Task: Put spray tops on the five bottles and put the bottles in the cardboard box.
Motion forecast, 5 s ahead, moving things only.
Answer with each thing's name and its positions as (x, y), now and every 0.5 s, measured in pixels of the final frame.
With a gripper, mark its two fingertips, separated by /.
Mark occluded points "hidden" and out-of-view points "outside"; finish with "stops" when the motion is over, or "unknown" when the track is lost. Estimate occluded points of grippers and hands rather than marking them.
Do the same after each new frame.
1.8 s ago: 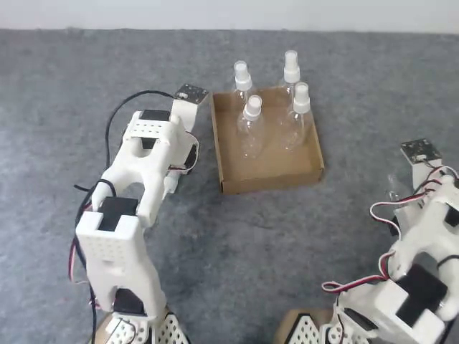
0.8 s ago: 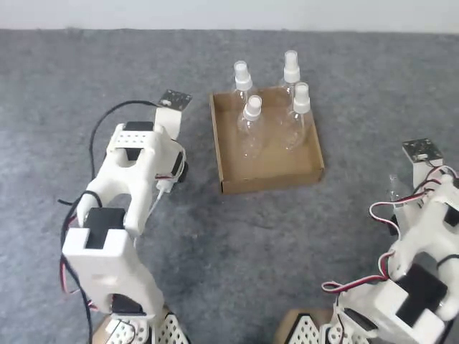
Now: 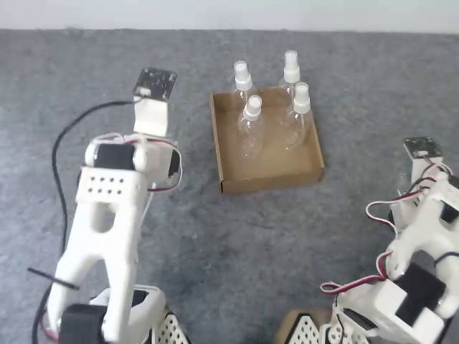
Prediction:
white spray top with tube: (152, 186) (154, 185) (154, 185) hidden (108, 113) (126, 116) (155, 120) (183, 126) (199, 141) (215, 156) (227, 133)
clear plastic bottle: (405, 200) hidden hidden hidden (257, 163) (245, 173) (226, 188) (213, 199) (224, 192) (235, 186) (237, 169)
left gripper: (149, 171)/(163, 173) (151, 171)/(164, 173) (151, 171)/(164, 173) (144, 158)/(158, 161) (112, 118)/(135, 115) (112, 99)/(138, 93) (142, 102)/(165, 96) (170, 108)/(190, 102) (186, 125)/(207, 123) (202, 143)/(223, 144) (177, 132)/(213, 135)
right gripper: (393, 216)/(422, 211) (394, 195)/(423, 192) (396, 196)/(422, 195) (396, 172)/(421, 171) (307, 167)/(331, 156) (236, 184)/(259, 165) (215, 201)/(239, 180) (200, 213)/(225, 189) (209, 207)/(234, 178) (217, 201)/(242, 167) (215, 166)/(248, 146)

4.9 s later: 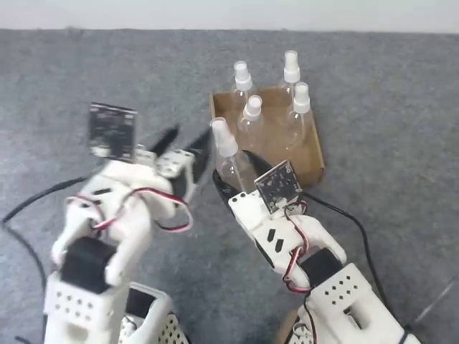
white spray top with tube: (225, 140) (232, 107) (227, 98) (236, 115) (286, 107) (283, 104) (282, 105) (284, 112) (282, 117) (281, 125) (281, 127)
clear plastic bottle: (236, 174) (239, 148) (232, 141) (239, 152) (283, 141) (280, 136) (280, 135) (282, 141) (281, 146) (280, 153) (280, 153)
left gripper: (177, 127)/(212, 128) (177, 153)/(218, 164) (181, 167)/(223, 190) (188, 167)/(226, 193) (164, 172)/(203, 179) (145, 184)/(171, 189) (134, 191)/(151, 195) stops
right gripper: (214, 172)/(246, 150) (218, 144)/(254, 129) (211, 137)/(248, 123) (215, 143)/(253, 129) (258, 125)/(298, 119) (259, 122)/(295, 116) (261, 122)/(295, 116) (264, 127)/(296, 121) (262, 133)/(294, 126) (263, 140)/(294, 133) (263, 140)/(294, 134)

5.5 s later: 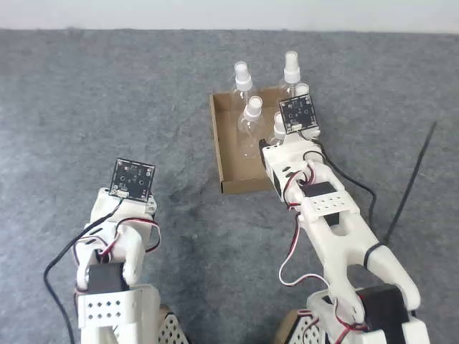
left gripper: (134, 191)/(151, 195) (134, 191)/(151, 195) (134, 191)/(151, 195) (134, 191)/(151, 195) (134, 191)/(151, 195) (134, 191)/(151, 195) (134, 192)/(149, 195) (134, 193)/(147, 195) (135, 199)/(147, 201) (137, 205)/(147, 206) (137, 206)/(148, 208)
right gripper: (263, 140)/(294, 134) (265, 138)/(301, 133) (266, 140)/(307, 133) (267, 137)/(311, 129) (272, 130)/(315, 123) (283, 139)/(324, 133) (301, 174)/(331, 169) (320, 208)/(337, 204) (329, 222)/(340, 220) stops

